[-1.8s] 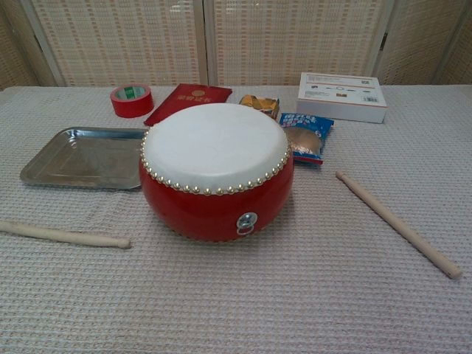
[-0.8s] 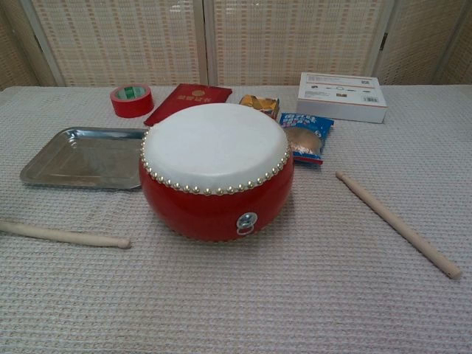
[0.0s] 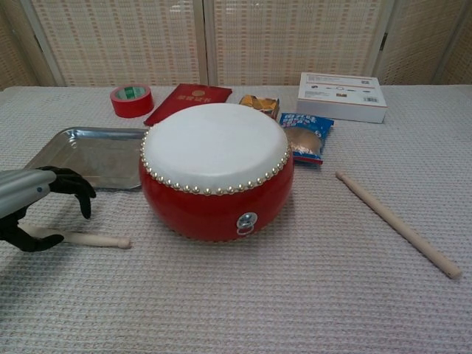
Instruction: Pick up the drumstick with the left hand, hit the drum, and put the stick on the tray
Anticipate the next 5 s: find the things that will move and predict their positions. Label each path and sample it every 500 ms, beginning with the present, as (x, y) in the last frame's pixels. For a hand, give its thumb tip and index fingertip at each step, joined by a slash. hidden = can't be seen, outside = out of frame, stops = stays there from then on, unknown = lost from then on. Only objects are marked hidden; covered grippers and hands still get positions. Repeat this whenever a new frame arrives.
wooden drumstick: (58, 235) (58, 235) (57, 234) (52, 224) (54, 202) (52, 179) (48, 187) (46, 197) (58, 186) (71, 192) (75, 196)
left robot hand: (63, 237)/(88, 218) (72, 245)/(92, 229) (78, 248)/(95, 236) (79, 242)/(92, 232) (69, 216)/(84, 202) (46, 180)/(56, 155) (27, 173)/(40, 156) (13, 180)/(54, 147) (78, 168)/(84, 149) (106, 173)/(102, 157) (103, 185)/(113, 160)

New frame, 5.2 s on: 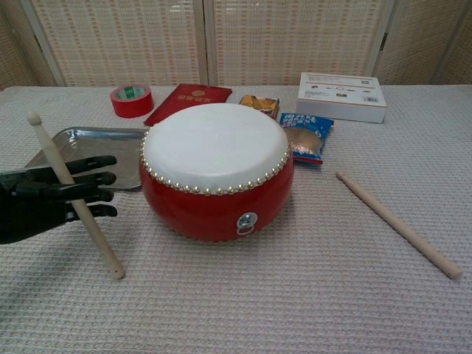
wooden drumstick: (77, 198) (79, 201) (69, 207) (68, 212) (76, 211) (81, 212) (86, 188) (80, 117) (142, 109) (153, 103) (151, 103)
left robot hand: (100, 190)/(117, 160) (107, 201)/(97, 176) (115, 223)/(94, 201) (131, 252)/(103, 225) (140, 264)/(110, 237) (143, 265)/(108, 247) (129, 243)/(90, 235) (108, 174)/(70, 163) (126, 122)/(102, 117) (133, 118)/(112, 113) (132, 118)/(111, 113)

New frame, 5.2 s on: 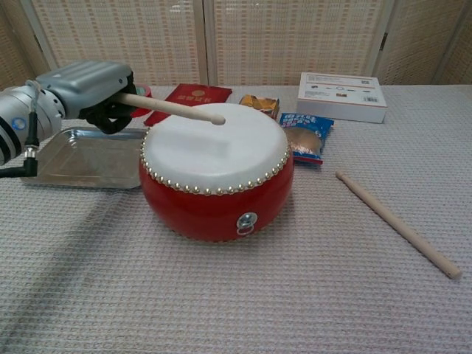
wooden drumstick: (150, 103) (142, 114) (142, 113) (142, 99) (138, 102) (136, 91) (137, 105) (138, 117) (138, 108) (139, 101) (140, 97)
left robot hand: (131, 118)/(110, 113) (120, 121)/(103, 118) (121, 123)/(103, 118) (122, 115)/(102, 110) (118, 115)/(98, 110) (119, 110)/(97, 104) (119, 120)/(99, 114) (118, 128)/(99, 122) (120, 122)/(99, 117) (122, 117)/(100, 111) (124, 114)/(101, 109)

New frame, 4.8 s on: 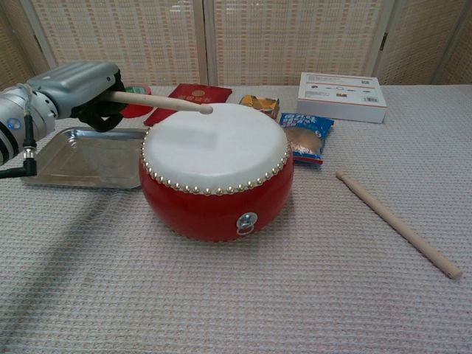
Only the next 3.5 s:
wooden drumstick: (139, 99) (142, 94) (131, 111) (94, 78) (105, 113) (114, 130) (119, 135) (123, 147)
left robot hand: (122, 116)/(100, 110) (128, 112)/(104, 107) (114, 120)/(94, 116) (80, 96)/(59, 89) (79, 123)/(69, 116) (95, 131)/(98, 121) (94, 146)/(114, 107) (96, 148)/(117, 102)

